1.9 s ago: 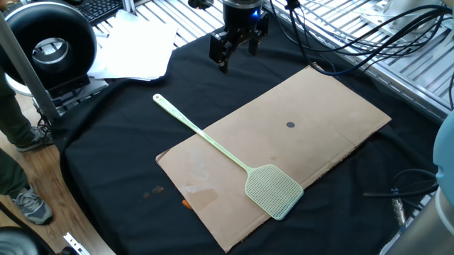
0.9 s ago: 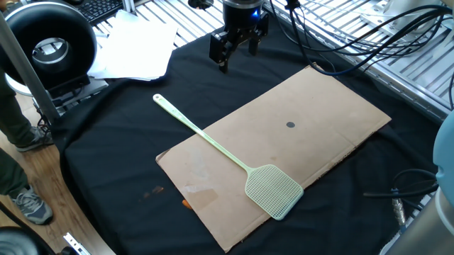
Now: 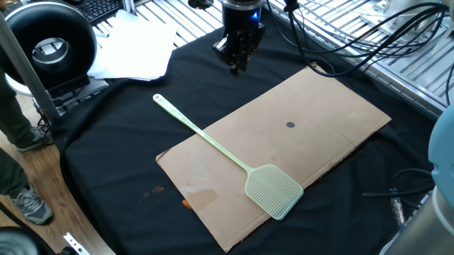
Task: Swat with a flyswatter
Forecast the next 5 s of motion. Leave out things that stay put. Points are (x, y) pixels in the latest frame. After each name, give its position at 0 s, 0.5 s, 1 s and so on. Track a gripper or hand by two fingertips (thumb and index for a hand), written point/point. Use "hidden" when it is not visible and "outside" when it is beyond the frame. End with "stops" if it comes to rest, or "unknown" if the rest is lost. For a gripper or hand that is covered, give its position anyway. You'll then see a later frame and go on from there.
gripper: (238, 72)/(239, 71) (238, 73)/(238, 72) (237, 73)/(238, 73) (236, 73)/(237, 73) (230, 73)/(240, 67) (229, 73)/(244, 64) (233, 74)/(246, 66) (233, 75)/(244, 69) (235, 73)/(235, 72) (229, 70)/(230, 69) (221, 72)/(222, 72)

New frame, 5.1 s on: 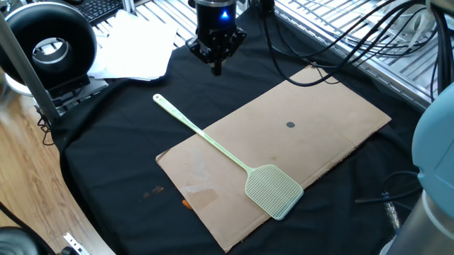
gripper: (216, 74)/(218, 73) (211, 79)/(225, 74) (214, 79)/(222, 75) (229, 76)/(231, 75) (242, 76)/(243, 75) (247, 76)/(248, 76) (246, 77)/(247, 77) (246, 78)/(246, 77) (239, 80)/(247, 76) (234, 83)/(252, 73) (240, 85)/(260, 71)

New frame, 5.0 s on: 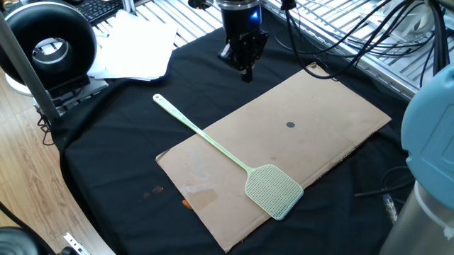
stack of white papers: (135, 48) (135, 48) (135, 48) (135, 47) (136, 46) (137, 43) (139, 39) stops
human hand: outside outside outside outside (124, 11)/(122, 19) (129, 13)/(128, 22) (127, 9)/(128, 18) (120, 7)/(120, 15) (110, 2)/(107, 6) outside outside
gripper: (237, 85)/(258, 70) (244, 85)/(261, 73) (245, 85)/(262, 73) (246, 83)/(262, 71) (249, 81)/(263, 69) (250, 80)/(264, 69) (250, 80)/(263, 69) (250, 80)/(262, 70) (250, 79)/(262, 70) (245, 79)/(247, 78) (219, 75)/(233, 67)

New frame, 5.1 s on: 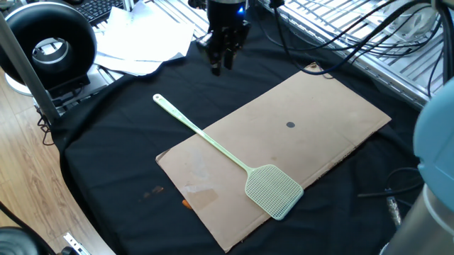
gripper: (212, 75)/(229, 65) (197, 77)/(214, 66) (198, 77)/(212, 67) (193, 77)/(211, 67) (187, 92)/(204, 82) (188, 101)/(204, 93) (190, 102)/(205, 94) (191, 104)/(205, 97) (194, 105)/(209, 97) (197, 110)/(216, 99) (196, 114)/(214, 103)

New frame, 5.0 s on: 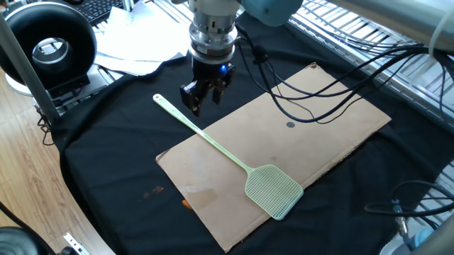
light green flyswatter: (230, 157) (230, 157) (230, 157) (230, 157) (230, 157) (230, 157) (230, 157) (231, 158) (234, 153) (241, 140) (242, 110)
gripper: (196, 114)/(215, 103) (194, 119)/(211, 109) (191, 123)/(207, 113) (194, 130)/(210, 120) (191, 132)/(206, 123) (189, 133)/(203, 125) (190, 133)/(201, 126) (195, 130)/(198, 128) (200, 126)/(200, 126) (203, 115)/(204, 114) (203, 92)/(203, 92)

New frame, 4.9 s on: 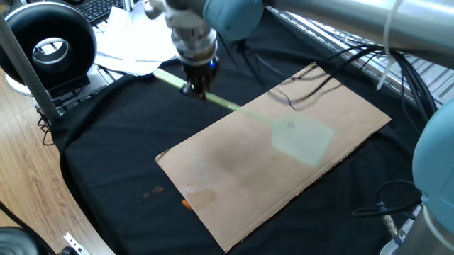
light green flyswatter: (245, 114) (229, 93) (217, 89) (220, 86) (234, 89) (255, 95) (258, 97) (257, 99) (251, 100) (243, 102) (219, 94)
gripper: (205, 98)/(206, 97) (196, 83)/(196, 83) (185, 79)/(185, 79) (188, 76)/(188, 76) (195, 77)/(196, 76) (218, 81)/(218, 81) (219, 82)/(219, 82) (220, 82)/(220, 82) (213, 86)/(213, 86) (212, 90)/(213, 90) (193, 84)/(194, 84)

